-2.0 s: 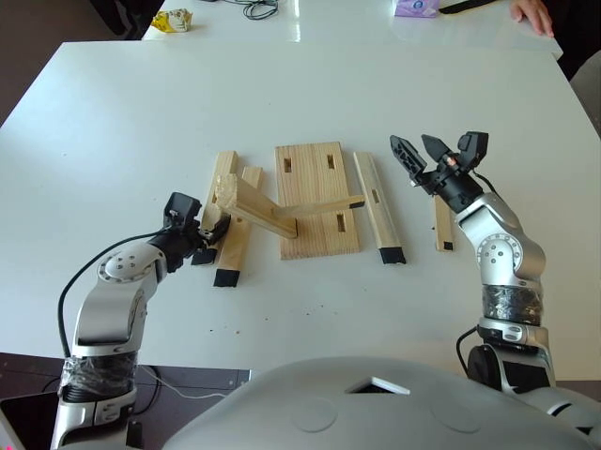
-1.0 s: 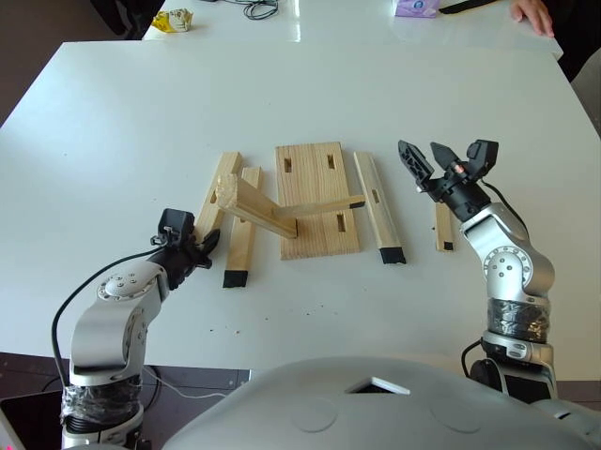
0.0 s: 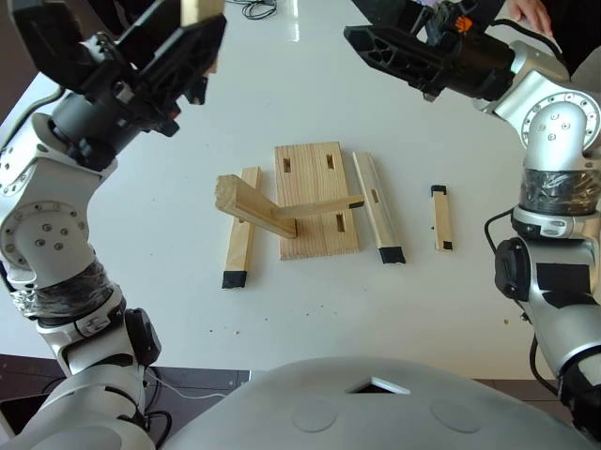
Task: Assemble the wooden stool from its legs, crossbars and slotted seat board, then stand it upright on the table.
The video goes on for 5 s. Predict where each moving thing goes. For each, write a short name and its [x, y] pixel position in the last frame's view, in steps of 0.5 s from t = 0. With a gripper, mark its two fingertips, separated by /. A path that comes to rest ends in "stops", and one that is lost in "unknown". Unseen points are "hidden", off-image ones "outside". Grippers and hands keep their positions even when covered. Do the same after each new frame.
wooden stool leg: [260, 208] [260, 208] [260, 208] [260, 208] [260, 208] [260, 208] [260, 208] [261, 208] [275, 203] [269, 207] [269, 207]
short wooden crossbar: [318, 207] [318, 207] [318, 207] [318, 207] [318, 207] [318, 207] [318, 207] [320, 207] [333, 207] stops
wooden leg with black tip: [203, 9] [295, 19] [328, 32] [341, 41] [346, 46] [345, 40] [364, 47] [416, 125] [402, 171] [413, 165] [443, 130]
left gripper: [183, 0]/[224, 17] [258, 53]/[286, 91] [280, 77]/[303, 118] [288, 90]/[308, 129] [291, 96]/[312, 134] [286, 74]/[308, 124] [247, 71]/[269, 114] [152, 18]/[200, 5] [185, 60]/[224, 46] [115, 71]/[155, 52] [116, 56]/[161, 30]
right gripper: [344, 32]/[349, 0] [360, 9]/[373, 0] [378, 0]/[398, 0] [378, 0]/[400, 0] [383, 0]/[407, 0] [374, 0]/[394, 0] [376, 0]/[385, 0] [392, 132]/[396, 99] [374, 189]/[373, 155] [385, 179]/[385, 143] [422, 124]/[426, 94]

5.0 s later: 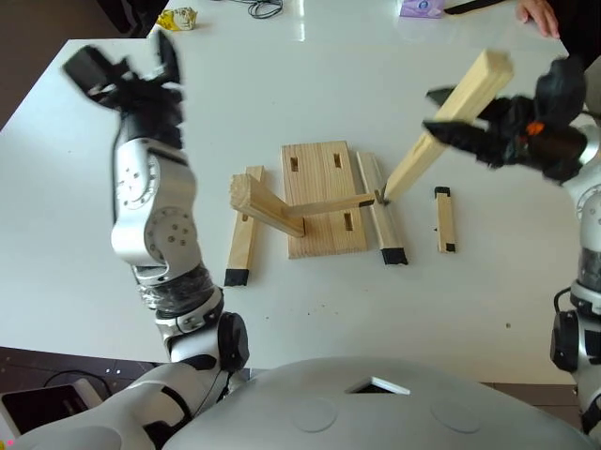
wooden leg with black tip: [443, 130] hidden hidden [324, 13] hidden [408, 180] stops
left gripper: [116, 56]/[161, 30] [209, 57]/[252, 63] [266, 57]/[307, 82] [229, 57]/[272, 77] [212, 81]/[253, 89] [204, 57]/[246, 46] [176, 46]/[217, 24] [133, 43]/[172, 17] [102, 43]/[139, 14] [113, 56]/[148, 27] [126, 59]/[161, 30]
right gripper: [422, 124]/[426, 94] outside [362, 0]/[394, 0] [343, 0]/[374, 0] [387, 42]/[408, 35] [393, 148]/[396, 124] [394, 191]/[390, 161] stops

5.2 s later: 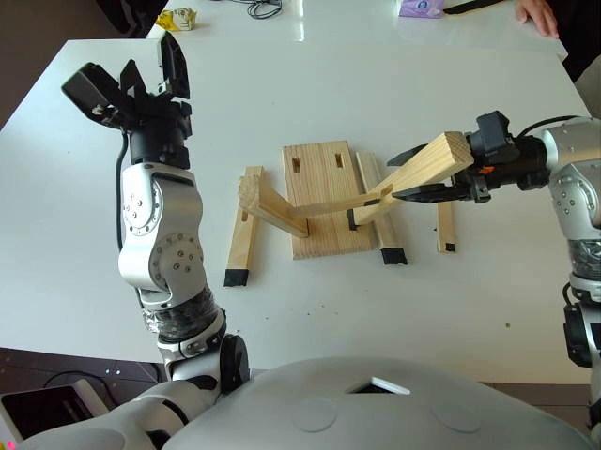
slotted wooden seat board: [327, 199] [329, 201] [328, 201] [319, 201] [317, 203] [314, 204] [315, 202] [316, 202] [314, 201] [308, 197] [303, 194]
wooden stool leg: [274, 208] [275, 210] [274, 211] [266, 211] [261, 213] [258, 213] [262, 210] [264, 209] [262, 208] [260, 204] [257, 200]
short wooden crossbar: [334, 205] [335, 207] [334, 208] [327, 208] [322, 209] [318, 209] [321, 206] [323, 204] [320, 203] [316, 198] [312, 192]
wooden leg with black tip: [408, 184] [407, 187] [404, 188] [394, 188] [386, 190] [379, 190] [381, 187] [381, 185] [377, 183] [372, 176] [367, 169]
left gripper: [131, 59]/[166, 31] [161, 88]/[194, 63] [166, 88]/[201, 64] [177, 93]/[212, 69] [175, 91]/[210, 67] [169, 92]/[205, 67] [170, 84]/[208, 60] [170, 81]/[209, 57] [165, 85]/[204, 60] [164, 87]/[202, 58] [164, 89]/[200, 56]
right gripper: [391, 195]/[387, 164] [390, 201]/[385, 170] [387, 203]/[382, 172] [377, 202]/[372, 172] [368, 205]/[362, 174] [359, 206]/[353, 177] [361, 204]/[356, 175] [362, 201]/[357, 172] [359, 197]/[355, 166] [354, 179]/[359, 140] [350, 161]/[363, 114]

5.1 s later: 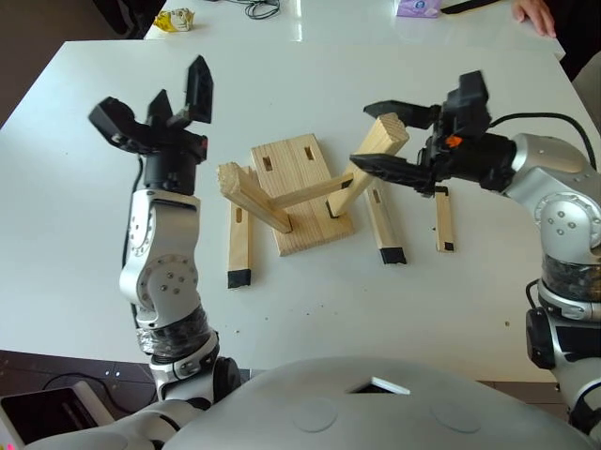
left gripper: [163, 89]/[200, 55] [151, 40]/[205, 25] [149, 7]/[216, 4] [192, 41]/[254, 22] [181, 56]/[230, 24] [176, 68]/[218, 32] [193, 72]/[241, 42] [203, 58]/[256, 31] [144, 25]/[208, 12] [118, 103]/[168, 111] [209, 200]/[233, 225]
right gripper: [349, 157]/[363, 109] [385, 70]/[417, 48] [400, 8]/[446, 3] [335, 47]/[378, 21] [358, 24]/[400, 10] [362, 19]/[400, 13] [328, 44]/[360, 34] [329, 38]/[360, 33] [372, 17]/[403, 16] [414, 68]/[445, 61] [375, 134]/[394, 114]

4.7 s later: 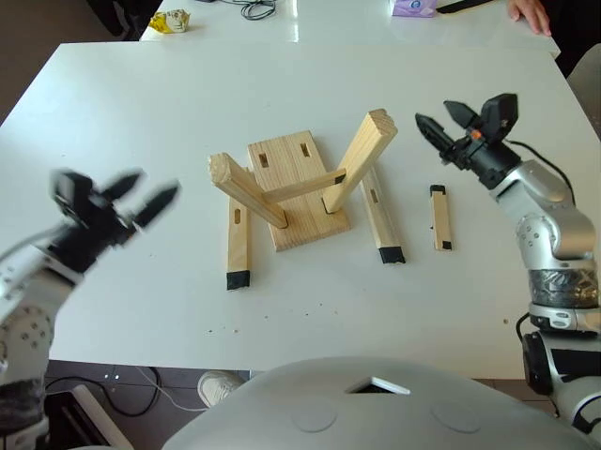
slotted wooden seat board: [299, 189] [300, 189] [305, 196] [310, 202] [314, 206] [315, 206] [318, 208] [329, 213] [333, 218] stops
wooden stool leg: [250, 192] [252, 192] [261, 202] [270, 211] [275, 217] [276, 217] [265, 209] [249, 175] [261, 143] [267, 129] [270, 126]
short wooden crossbar: [304, 186] [306, 186] [287, 185] [268, 185] [257, 185] [258, 184] [260, 172] [280, 153] [305, 139] [314, 134] [317, 132]
wooden leg with black tip: [359, 163] [361, 163] [311, 159] [262, 155] [232, 153] [234, 152] [249, 135] [297, 113] [343, 114] [360, 117] [364, 116]
wooden leg with black tip: [239, 227] [240, 226] [234, 225] [227, 224] stops
wooden leg with black tip: [378, 207] [379, 207] [382, 210] [384, 212] [386, 214] [387, 214] [399, 229] [408, 231] [414, 236] stops
left gripper: [143, 172]/[179, 185] [254, 218]/[269, 252] [252, 209]/[267, 243] [251, 200]/[265, 233] [250, 202]/[268, 232] [265, 222]/[288, 249] [254, 213]/[283, 241] [247, 187]/[273, 215] [260, 160]/[280, 188] [252, 145]/[274, 170] [223, 177]/[246, 206]
right gripper: [415, 113]/[444, 101] [348, 148]/[361, 123] [345, 155]/[357, 130] [341, 163]/[353, 137] [352, 161]/[364, 136] [352, 180]/[359, 153] [352, 215]/[352, 185] [345, 236]/[341, 208] [322, 251]/[317, 221] [308, 219]/[310, 186] [357, 213]/[363, 181]

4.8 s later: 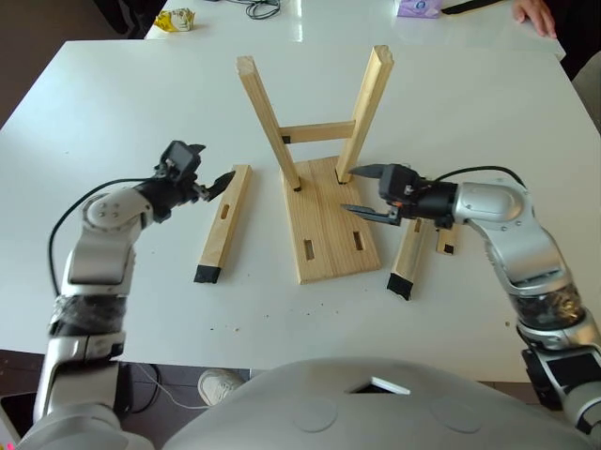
wooden stool leg: [269, 126] [271, 126] [278, 119] [284, 112] stops
short wooden crossbar: [316, 132] [318, 132] [324, 129] [330, 125] stops
wooden leg with black tip: [363, 116] [365, 116] [371, 116] [376, 116] stops
left gripper: [206, 146]/[235, 171] [250, 223]/[264, 260] [259, 220]/[272, 251] [269, 218]/[281, 242] [266, 221]/[278, 243] [258, 211]/[274, 233] [255, 142]/[286, 159] [232, 124]/[267, 127] [215, 112]/[252, 103] [217, 117]/[253, 109] [219, 123]/[255, 115]
right gripper: [341, 205]/[347, 172] [381, 225]/[386, 196] [374, 234]/[377, 205] [366, 243]/[369, 213] [366, 245]/[369, 215] [379, 224]/[386, 195] [418, 155]/[440, 135] [434, 178]/[445, 166] [447, 199]/[448, 193] [445, 214]/[446, 208] [443, 228]/[444, 223]

